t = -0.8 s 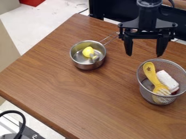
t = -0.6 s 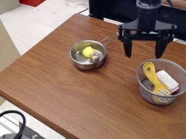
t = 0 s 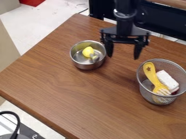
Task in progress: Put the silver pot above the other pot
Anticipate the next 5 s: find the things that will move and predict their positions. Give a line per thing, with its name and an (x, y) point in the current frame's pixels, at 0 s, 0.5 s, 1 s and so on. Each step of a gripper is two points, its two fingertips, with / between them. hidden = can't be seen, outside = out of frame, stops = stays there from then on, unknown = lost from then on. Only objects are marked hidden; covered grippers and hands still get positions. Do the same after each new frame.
small silver pot with wire handle: (88, 55) (88, 55) (88, 55) (88, 55) (88, 55) (89, 56) (92, 57) (96, 56) (101, 47) (116, 45) (140, 50)
yellow and gray scoop: (90, 54) (90, 54) (90, 54) (90, 54) (90, 54) (92, 56) (95, 57) (98, 56) (105, 48) (120, 46) (145, 50)
black robot gripper: (110, 57)/(136, 59) (101, 38)/(125, 39) (97, 44)/(119, 45) (98, 50)/(120, 51) (98, 57)/(121, 58) (101, 60)/(119, 61) (106, 61)/(115, 62) (111, 60)/(115, 61) (118, 51)/(121, 52) (134, 49)/(139, 50) (158, 52)/(164, 54)

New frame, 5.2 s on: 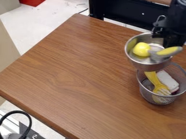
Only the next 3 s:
small silver pot with wire handle: (150, 51) (161, 60) (164, 68) (162, 75) (162, 77) (165, 76) (166, 76)
yellow and gray scoop: (155, 51) (165, 61) (168, 70) (165, 76) (166, 78) (167, 79) (167, 80)
black robot gripper: (168, 53)/(174, 55) (179, 63)/(184, 65) (182, 71)/(185, 73) (179, 77)/(185, 79) (176, 79)/(185, 81) (169, 78)/(185, 82) (167, 70)/(185, 74)

